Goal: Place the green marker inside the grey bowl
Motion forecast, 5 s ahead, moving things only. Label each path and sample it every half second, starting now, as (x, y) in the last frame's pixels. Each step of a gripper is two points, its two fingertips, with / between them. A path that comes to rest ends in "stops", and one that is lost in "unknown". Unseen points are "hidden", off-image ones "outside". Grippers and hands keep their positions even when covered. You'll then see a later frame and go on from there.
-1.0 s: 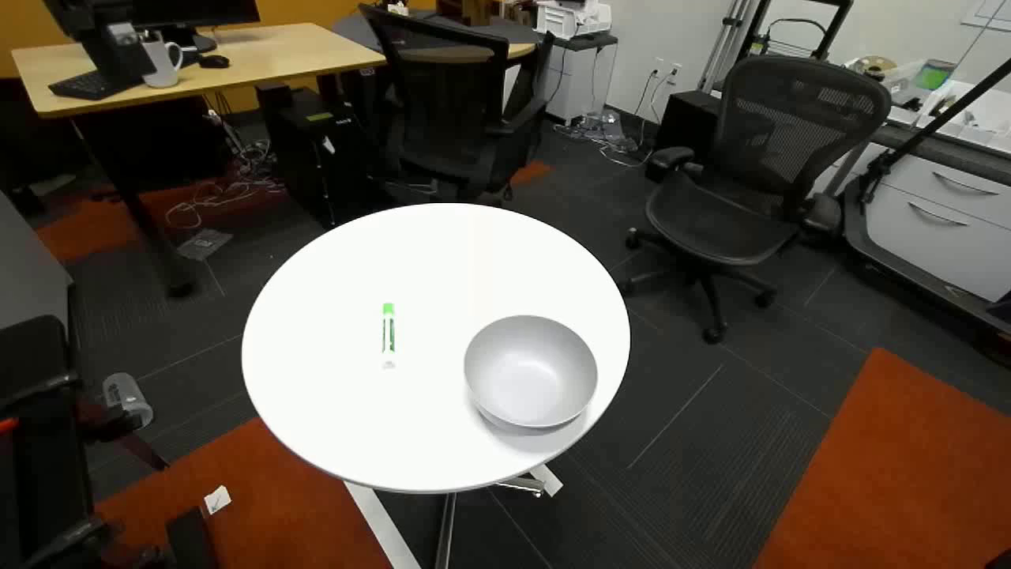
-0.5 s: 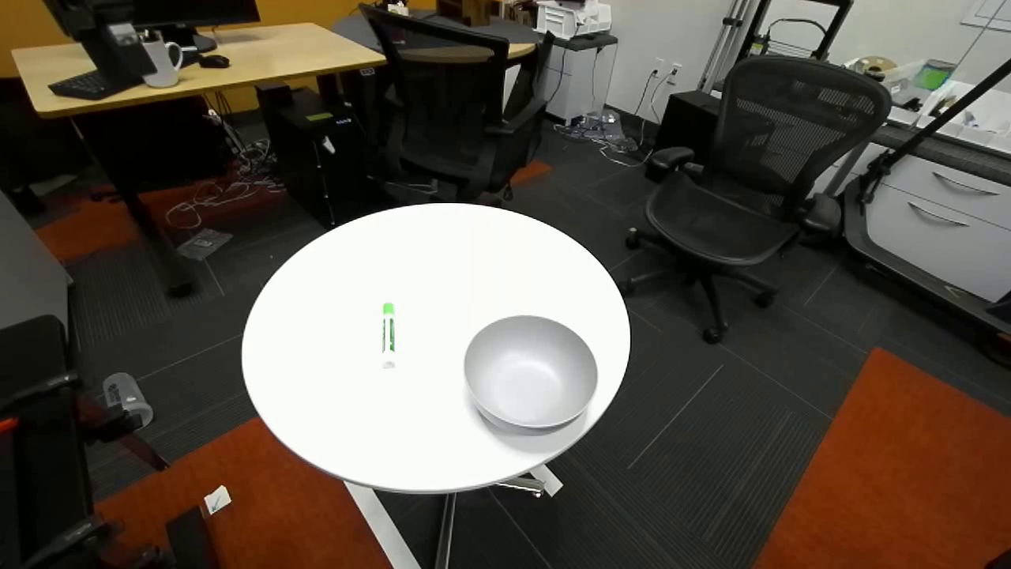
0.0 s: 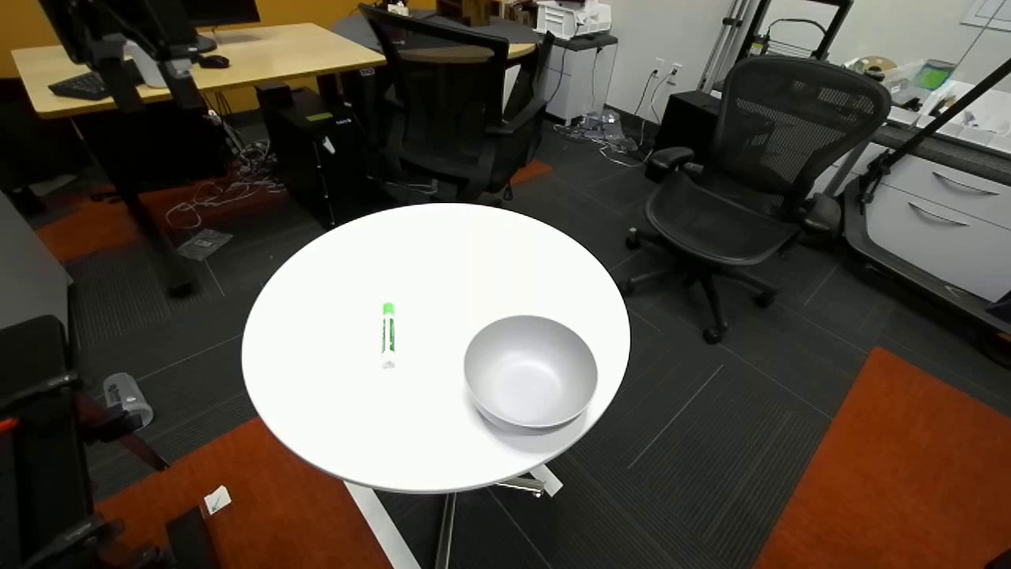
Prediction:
green marker: (389, 335) (389, 335) (389, 335) (389, 335) (389, 335) (389, 335) (389, 335) (389, 335) (389, 335) (409, 300) (428, 265)
gripper: (194, 103)/(139, 107) (252, 143)/(165, 146) (258, 148)/(169, 152) (302, 181)/(217, 185) (354, 241)/(276, 250) (393, 270)/(327, 280) (409, 306)/(347, 314) (413, 325)/(353, 331) (417, 334)/(366, 338) (412, 333)/(395, 334) (410, 297)/(398, 297)

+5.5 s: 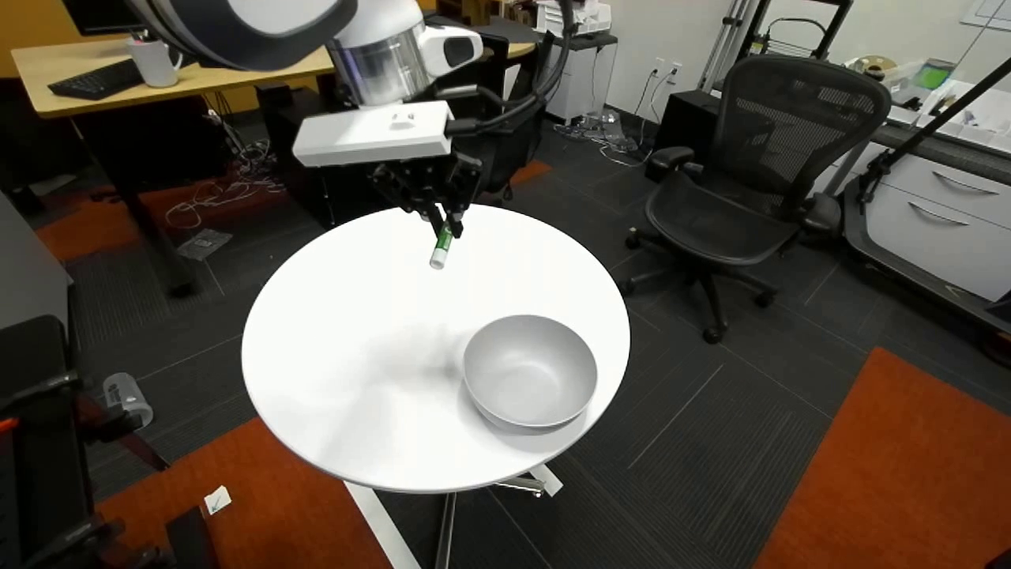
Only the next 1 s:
green marker: (447, 232) (494, 252) (521, 303)
gripper: (456, 234)/(443, 234) (510, 247)/(496, 245) (532, 303)/(520, 297)

